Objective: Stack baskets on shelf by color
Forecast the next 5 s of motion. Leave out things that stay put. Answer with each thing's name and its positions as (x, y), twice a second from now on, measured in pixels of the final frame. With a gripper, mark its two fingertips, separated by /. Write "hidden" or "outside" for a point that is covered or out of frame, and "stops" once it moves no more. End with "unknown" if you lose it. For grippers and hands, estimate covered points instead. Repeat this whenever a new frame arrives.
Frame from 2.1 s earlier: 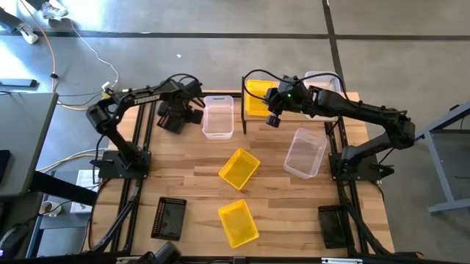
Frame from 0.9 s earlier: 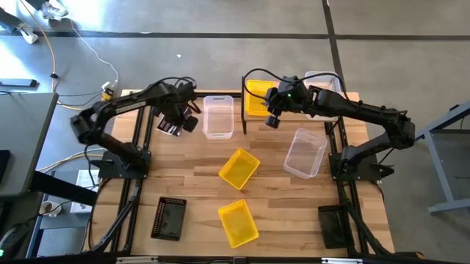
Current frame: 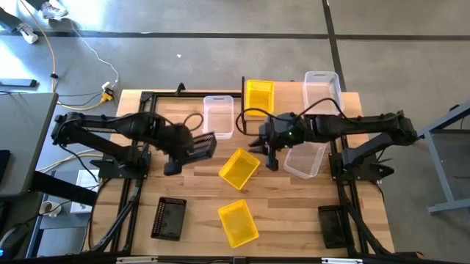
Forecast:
black mesh basket: (199, 147) (213, 170) (225, 181) (230, 181) (229, 180) (231, 179) (233, 179) (234, 176) (240, 177) (251, 171) (273, 136)
robot's left gripper: (188, 157)/(188, 157) (199, 177)/(199, 178) (209, 185)/(209, 186) (212, 185)/(212, 185) (212, 183)/(212, 183) (213, 182)/(213, 183) (214, 182)/(214, 182) (216, 176)/(215, 179) (217, 168)/(213, 178) (217, 157)/(215, 167) (217, 141)/(218, 151)
robot's right gripper: (249, 151)/(249, 147) (250, 166)/(249, 162) (246, 169)/(244, 165) (244, 178)/(242, 174) (239, 181)/(236, 176) (239, 187)/(235, 180) (240, 184)/(240, 184) (240, 187)/(240, 187) (242, 188)/(242, 188) (251, 187)/(251, 187) (274, 153)/(274, 153)

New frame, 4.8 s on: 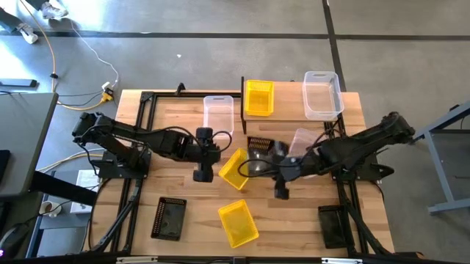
black mesh basket: (261, 156) (287, 113) (291, 103) (290, 100) stops
robot's left gripper: (217, 150)/(216, 160) (219, 134)/(221, 143) (220, 126)/(223, 135) (220, 124)/(223, 133) (220, 124)/(223, 133) (220, 124)/(223, 133) (220, 125)/(223, 134) (221, 132)/(225, 141) (223, 152)/(227, 160) (217, 180)/(223, 185) (213, 195)/(220, 199)
robot's right gripper: (262, 172)/(262, 172) (285, 133)/(285, 133) (290, 122)/(290, 122) (290, 117)/(290, 117) (288, 116)/(288, 116) (288, 115)/(288, 115) (289, 115)/(289, 111) (290, 116)/(291, 112) (285, 122)/(286, 118) (281, 140)/(283, 137) (281, 146)/(283, 143)

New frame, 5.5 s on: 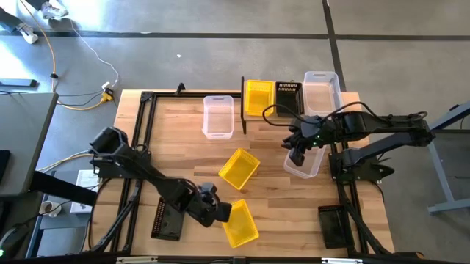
yellow basket: (239, 223) (239, 223) (239, 223) (235, 230) (235, 226) (237, 194) (234, 152) (230, 119) (228, 108) (226, 98) (226, 98)
robot's left gripper: (218, 212)/(226, 214) (218, 223)/(225, 224) (221, 221)/(228, 222) (225, 220)/(226, 220) (229, 216)/(229, 217) (232, 178)/(232, 178) (228, 129)/(228, 129) (218, 104)/(218, 104) (216, 92)/(216, 92) stops
robot's right gripper: (282, 145)/(283, 142) (282, 146)/(284, 142) (282, 146)/(284, 143) (282, 146)/(284, 143) (283, 146)/(284, 143) (282, 142)/(284, 139) (262, 139)/(263, 136) (258, 119)/(260, 115) (251, 106)/(256, 100) (238, 100)/(244, 93) (238, 100)/(240, 98)

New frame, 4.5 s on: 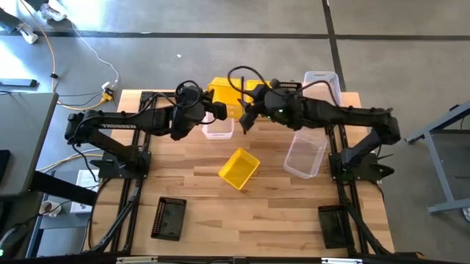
yellow basket: (226, 98) (226, 98) (227, 94) (234, 86) (250, 73) (262, 63) (260, 84) (259, 92) (260, 93) stops
robot's left gripper: (213, 90)/(214, 90) (213, 90)/(214, 90) (214, 89)/(218, 91) (218, 93)/(227, 98) (215, 86)/(225, 94) (214, 81)/(223, 90) (214, 84)/(222, 94) stops
robot's right gripper: (238, 100)/(244, 93) (238, 100)/(240, 98) (241, 95)/(241, 95) (248, 82)/(248, 82) (264, 66)/(264, 66) (275, 64)/(275, 64) (272, 86)/(272, 86) (271, 92)/(271, 92) (273, 92)/(273, 92) stops

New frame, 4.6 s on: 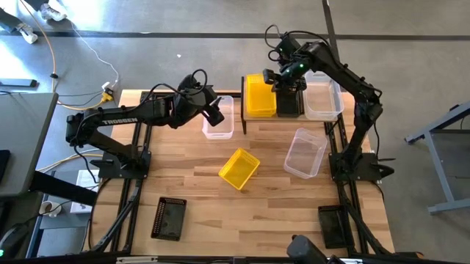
robot's left gripper: (213, 86)/(220, 96) (213, 85)/(220, 96) (210, 91)/(217, 101) (203, 96)/(210, 104) (194, 94)/(203, 97) (199, 107)/(207, 108) (200, 115)/(207, 116) (199, 121)/(206, 123) (201, 123)/(204, 123) (204, 123)/(204, 123) (198, 115)/(198, 115)
robot's right gripper: (272, 92)/(273, 92) (270, 92)/(275, 93) (278, 108)/(283, 105) (277, 124)/(281, 119) (276, 127)/(279, 122) (277, 124)/(279, 118) (277, 122)/(280, 116) (277, 122)/(279, 116) (277, 122)/(279, 116) (277, 122)/(279, 116) (274, 124)/(276, 118)

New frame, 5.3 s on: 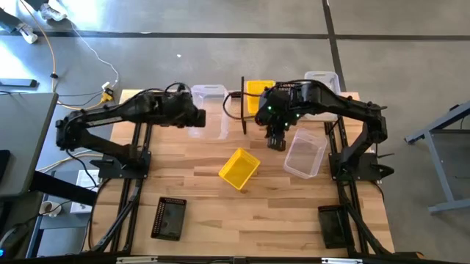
clear plastic basket: (209, 111) (209, 142) (211, 156) (211, 163) (214, 157) (214, 156) (215, 155) (227, 155) (228, 155) (230, 158) (242, 156)
robot's left gripper: (195, 120)/(195, 120) (195, 147)/(195, 147) (198, 166)/(198, 166) (198, 166)/(198, 166) (198, 162)/(198, 162) (198, 161)/(198, 161) (199, 161)/(199, 161) (209, 161)/(209, 161) (208, 162)/(210, 162) (206, 159)/(213, 161) (216, 156)/(222, 159)
robot's right gripper: (266, 138)/(266, 132) (245, 175)/(243, 168) (234, 187)/(231, 179) (218, 184)/(216, 175) (219, 199)/(217, 192) (215, 193)/(214, 186) (220, 187)/(219, 180) (229, 186)/(229, 180) (229, 182)/(229, 182) (236, 185)/(236, 185) (245, 184)/(245, 184)

